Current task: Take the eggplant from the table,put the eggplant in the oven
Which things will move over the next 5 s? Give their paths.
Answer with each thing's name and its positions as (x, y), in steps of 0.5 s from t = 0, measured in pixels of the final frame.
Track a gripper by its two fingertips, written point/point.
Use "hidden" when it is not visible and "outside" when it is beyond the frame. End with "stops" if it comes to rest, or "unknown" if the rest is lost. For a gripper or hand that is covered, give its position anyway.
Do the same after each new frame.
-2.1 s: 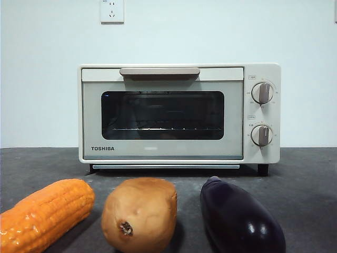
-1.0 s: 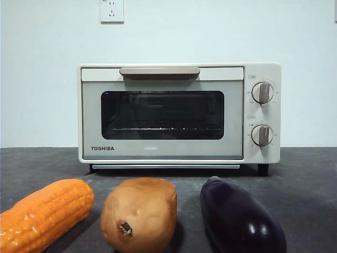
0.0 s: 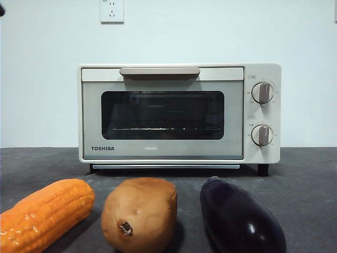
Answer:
purple eggplant: (241, 220) (241, 220) (241, 220) (244, 221) (268, 175) (312, 53) (334, 2) hidden hidden (304, 24) (244, 64)
oven door with glass window: (163, 113) (163, 113) (163, 113) (163, 113) (163, 113) (163, 113) (162, 114) (161, 117) (159, 154) (158, 170) (158, 170)
left gripper: (2, 15)/(4, 11) (24, 9)/(27, 4) (28, 9)/(31, 5) (28, 10)/(31, 6) (42, 9)/(45, 5) (95, 23)/(99, 19) (142, 60)/(146, 57) (146, 82)/(150, 80) (150, 78)/(155, 76) (97, 67)/(102, 64) (15, 105)/(20, 100)
right gripper: outside outside (257, 75)/(306, 103) (198, 181)/(250, 190) (213, 167)/(255, 162) (239, 83)/(282, 74) outside outside outside (279, 31)/(292, 16) (199, 59)/(214, 48)

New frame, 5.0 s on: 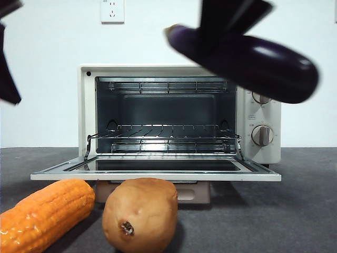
purple eggplant: (247, 63) (171, 88) (167, 108) (164, 118) (167, 121) (168, 121) (168, 121) (168, 119) (169, 115) stops
oven door with glass window: (158, 170) (158, 170) (158, 170) (158, 170) (158, 170) (158, 170) (158, 170) (160, 157) (162, 131) (163, 116) (163, 113)
left gripper: (16, 104)/(21, 100) (0, 122)/(1, 120) (2, 123)/(4, 119) (2, 123)/(5, 119) (3, 131)/(6, 127) (12, 162)/(16, 158) (32, 191)/(36, 187) (53, 178)/(57, 173) (73, 143)/(76, 138) (93, 87)/(95, 83) (91, 50)/(93, 46)
right gripper: (201, 57)/(217, 46) (148, 97)/(154, 85) (151, 115)/(156, 105) (151, 119)/(156, 109) (147, 124)/(156, 109) (143, 92)/(150, 78) (139, 49)/(142, 38) outside outside outside outside

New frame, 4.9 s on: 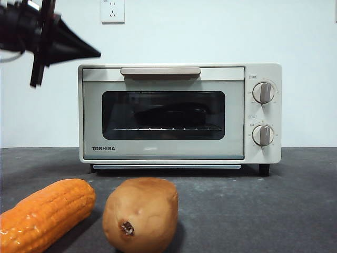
left gripper: (99, 57)/(101, 53) (70, 32)/(72, 28) (23, 52)/(27, 49) outside outside outside outside outside outside outside outside
right gripper: outside (300, 11)/(305, 15) (270, 68)/(274, 73) (288, 85)/(291, 90) (298, 95)/(301, 100) (298, 95)/(301, 100) (299, 95)/(301, 100) (299, 95)/(301, 100) (300, 92)/(302, 97) outside outside

